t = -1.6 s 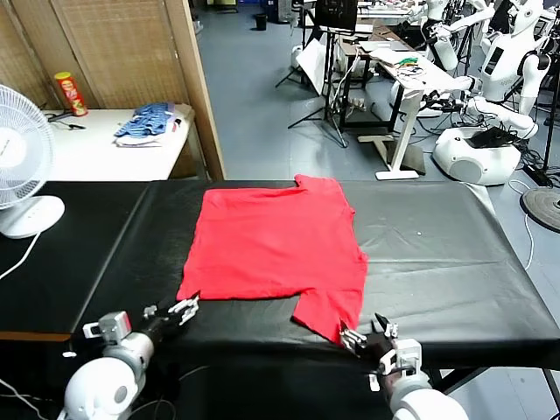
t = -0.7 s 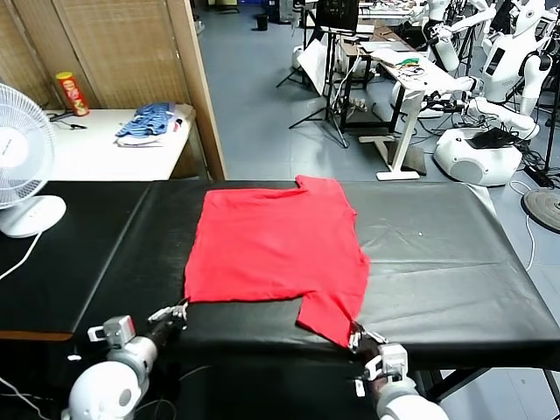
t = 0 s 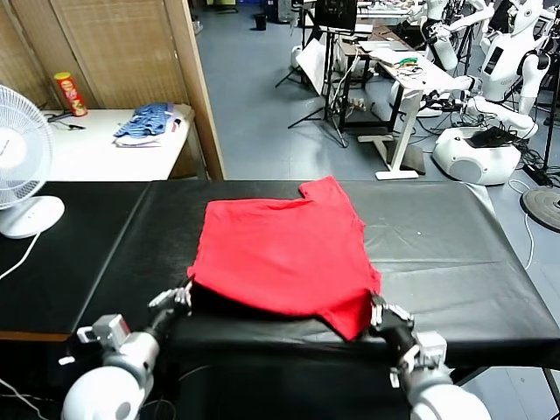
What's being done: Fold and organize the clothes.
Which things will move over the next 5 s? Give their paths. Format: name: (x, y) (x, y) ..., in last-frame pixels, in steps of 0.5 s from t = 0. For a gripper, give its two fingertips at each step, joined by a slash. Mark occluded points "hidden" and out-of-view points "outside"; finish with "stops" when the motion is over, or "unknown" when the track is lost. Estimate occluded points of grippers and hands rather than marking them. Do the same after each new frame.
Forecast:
red T-shirt: (287, 254) (283, 244) (280, 235) (280, 236) (280, 243) (280, 262) (278, 270) stops
robot's left gripper: (193, 274)/(196, 273) (187, 252)/(189, 251) (182, 251)/(197, 249) (180, 273)/(206, 268) (185, 279)/(188, 279) (182, 304)/(185, 304) (158, 322)/(187, 321) (171, 241)/(203, 238) (188, 223)/(216, 220) (194, 227)/(216, 225) (204, 227)/(206, 227)
robot's right gripper: (367, 272)/(365, 272) (359, 243)/(356, 244) (373, 250)/(346, 256) (362, 274)/(353, 277) (368, 282)/(366, 282) (373, 313)/(369, 314) (393, 308)/(358, 316) (386, 226)/(355, 230) (363, 208)/(337, 211) (350, 212)/(335, 213) (344, 205)/(342, 205)

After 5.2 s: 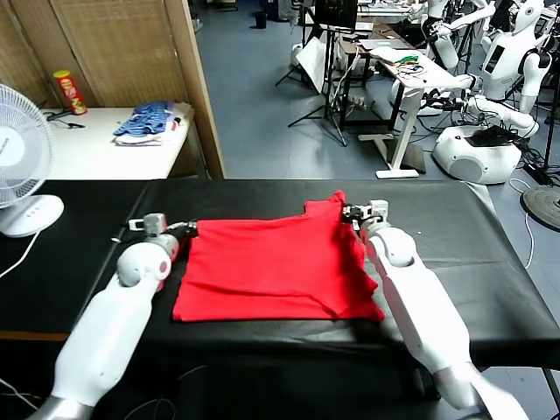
red T-shirt: (279, 266) (278, 272) (277, 278) (277, 283) (277, 283) (276, 283) (276, 283) (275, 283) (275, 283) (270, 283) (225, 279)
robot's left gripper: (197, 221)/(199, 221) (187, 229)/(189, 229) (183, 259)/(186, 259) (177, 274)/(198, 277) (186, 253)/(215, 250) (191, 254)/(212, 251) (190, 250)/(193, 250) (172, 250)/(194, 250) (176, 277)/(206, 275) (191, 277)/(199, 276) (148, 263)/(151, 264)
robot's right gripper: (346, 200)/(343, 200) (359, 223)/(357, 223) (363, 264)/(360, 264) (393, 257)/(363, 261) (381, 242)/(351, 244) (361, 246)/(343, 247) (354, 249)/(352, 249) (379, 251)/(351, 251) (378, 251)/(346, 252) (379, 249)/(347, 251) (383, 249)/(350, 251)

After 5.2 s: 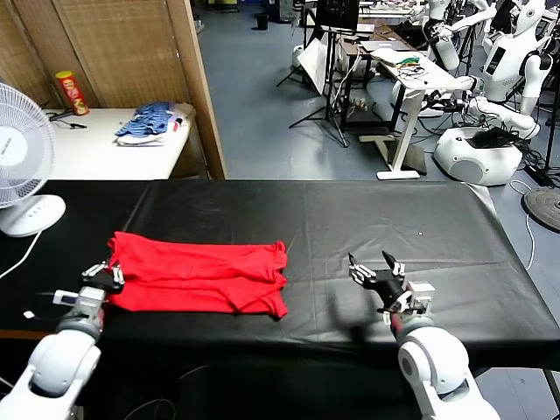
red T-shirt: (198, 276) (231, 276) (242, 276) (246, 277) (247, 277) (248, 276) (248, 276) (246, 274) (181, 266) (185, 268) (211, 273)
robot's left gripper: (119, 256)/(123, 257) (211, 261)/(215, 262) (262, 259)/(265, 259) (265, 253)/(290, 254) (210, 259)/(242, 259) (199, 269)/(228, 264) (198, 280)/(220, 268) (210, 273)/(212, 272) (161, 257)/(164, 257) (109, 227)/(112, 228) (238, 254)/(241, 254)
robot's right gripper: (382, 251)/(349, 252) (386, 256)/(352, 257) (384, 259)/(350, 260) (357, 256)/(325, 260) (303, 251)/(274, 263) (306, 252)/(277, 264) (325, 239)/(292, 247) (331, 236)/(297, 243) (359, 241)/(324, 248) (364, 244)/(329, 250) (361, 254)/(327, 262)

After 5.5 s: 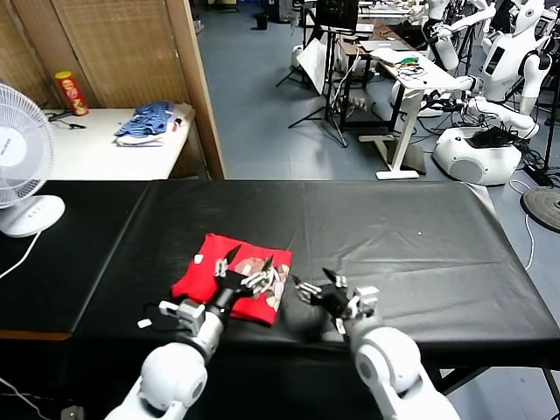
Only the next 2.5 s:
red T-shirt: (236, 277) (236, 277) (247, 270) (251, 267) stops
robot's left gripper: (250, 249)/(281, 258) (220, 250)/(254, 258) (205, 256)/(240, 263) (197, 265)/(230, 271) (174, 299)/(212, 304) (158, 334)/(197, 337)
robot's right gripper: (331, 269)/(300, 276) (300, 268)/(276, 268) (285, 242)/(283, 243) (326, 238)/(301, 252) (390, 300)/(351, 306) (411, 340)/(368, 344)

